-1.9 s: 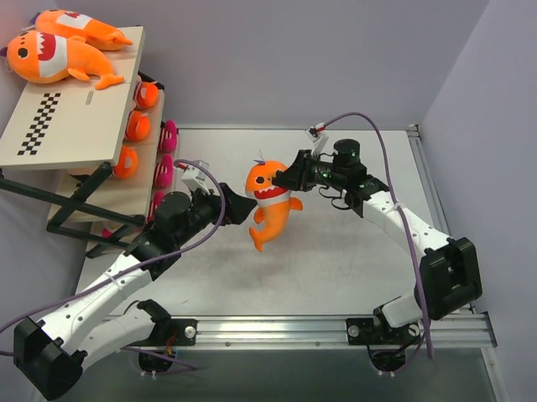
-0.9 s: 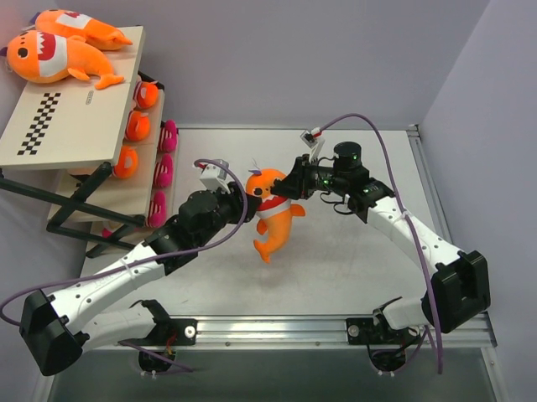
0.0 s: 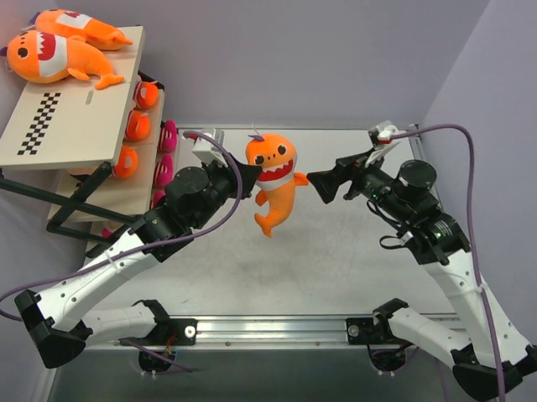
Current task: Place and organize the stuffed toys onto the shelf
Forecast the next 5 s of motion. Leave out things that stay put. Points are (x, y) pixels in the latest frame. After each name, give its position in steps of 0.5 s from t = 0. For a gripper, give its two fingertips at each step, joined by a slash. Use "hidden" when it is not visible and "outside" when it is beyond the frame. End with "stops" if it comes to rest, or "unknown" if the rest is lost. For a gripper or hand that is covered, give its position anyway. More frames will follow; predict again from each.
orange shark plush: (274, 178) (189, 138) (104, 99) (36, 70) (39, 84) (42, 92) (44, 95) stops
robot's left gripper: (260, 168)/(260, 168) (208, 101)/(208, 101) (72, 74)/(72, 73) (7, 75)/(8, 75) outside (16, 105)/(16, 99) (16, 110)/(16, 99) (12, 111)/(12, 106) (17, 112)/(17, 106) (16, 116)/(18, 98) (12, 115)/(21, 88)
robot's right gripper: (308, 174)/(334, 161) (332, 175)/(363, 168) (325, 185)/(354, 178) (320, 191)/(348, 182) (316, 193)/(344, 184) stops

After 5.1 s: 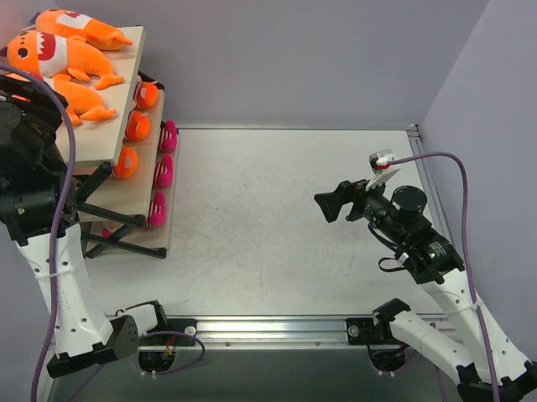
robot's left gripper: (25, 105)/(41, 81) (88, 85)/(116, 73) (111, 88)/(142, 79) (103, 93)/(135, 84) (96, 99)/(128, 90) (92, 97)/(125, 87) (104, 76)/(136, 66) (115, 63)/(146, 55) (113, 64)/(142, 54) (108, 72)/(138, 61) (101, 75)/(133, 64)
robot's right gripper: (315, 195)/(342, 186) (310, 193)/(336, 186) (310, 183)/(338, 178) (309, 183)/(337, 178) (308, 183)/(335, 179) (308, 183)/(335, 178) (307, 183)/(334, 178) (302, 185)/(329, 180) (305, 183)/(332, 178) stops

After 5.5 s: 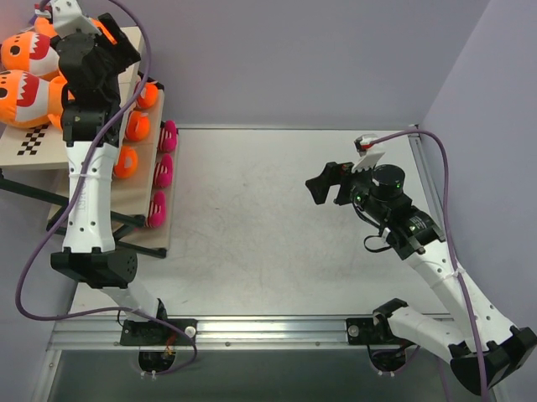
robot's left gripper: (93, 47)/(123, 34) (103, 42)/(127, 27) (139, 52)/(167, 43) (113, 125)/(151, 123) (94, 201)/(135, 199) (88, 229)/(127, 226) (98, 200)/(138, 198) (113, 79)/(154, 69) (97, 47)/(131, 30) (115, 51)/(140, 32) (109, 44)/(131, 23)
robot's right gripper: (307, 182)/(334, 176) (307, 184)/(334, 179) (310, 184)/(338, 178) (333, 174)/(364, 174) (357, 170)/(391, 174) (391, 183)/(427, 193) (376, 180)/(412, 186) (358, 174)/(393, 175) (346, 187)/(379, 185) (341, 194)/(372, 192) (341, 196)/(373, 194)

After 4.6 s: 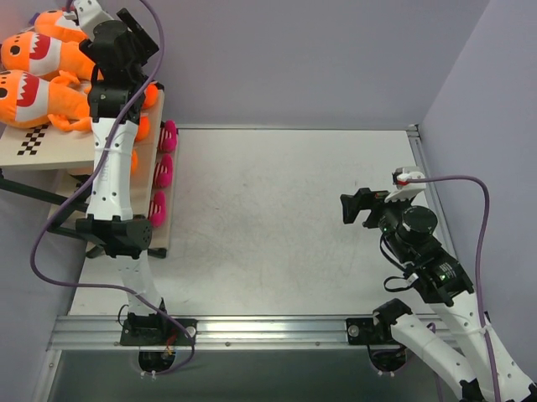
robot's left gripper: (116, 52)/(140, 33) (110, 43)/(130, 23) (113, 47)/(130, 30) (118, 47)/(129, 35) (120, 43)/(124, 38) (112, 43)/(116, 39) (110, 44)/(119, 33) (119, 42)/(135, 23) (142, 22)/(168, 8) (146, 29)/(176, 25) (133, 33)/(164, 27)

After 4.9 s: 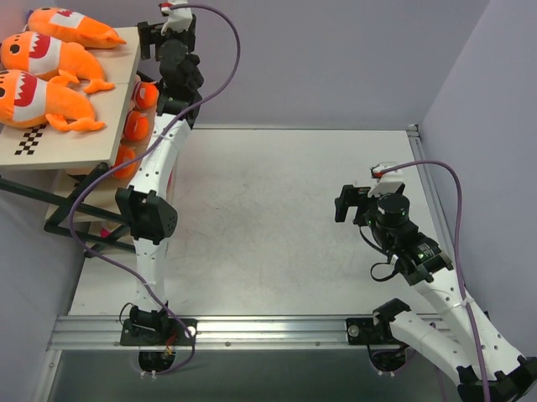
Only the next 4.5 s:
robot's left gripper: (137, 28)/(169, 23) (121, 38)/(151, 30) (112, 43)/(142, 34) (102, 43)/(132, 33) (110, 31)/(145, 22) (144, 33)/(184, 29) (144, 116)/(186, 118) (102, 190)/(143, 192) (84, 232)/(123, 233) (80, 237)/(118, 233)
robot's right gripper: (336, 199)/(367, 198) (336, 199)/(367, 198) (336, 199)/(367, 198) (336, 199)/(367, 198) (336, 200)/(367, 198) (349, 193)/(383, 194) (380, 193)/(414, 201) (396, 200)/(430, 211) (404, 203)/(438, 215) (403, 204)/(438, 215)

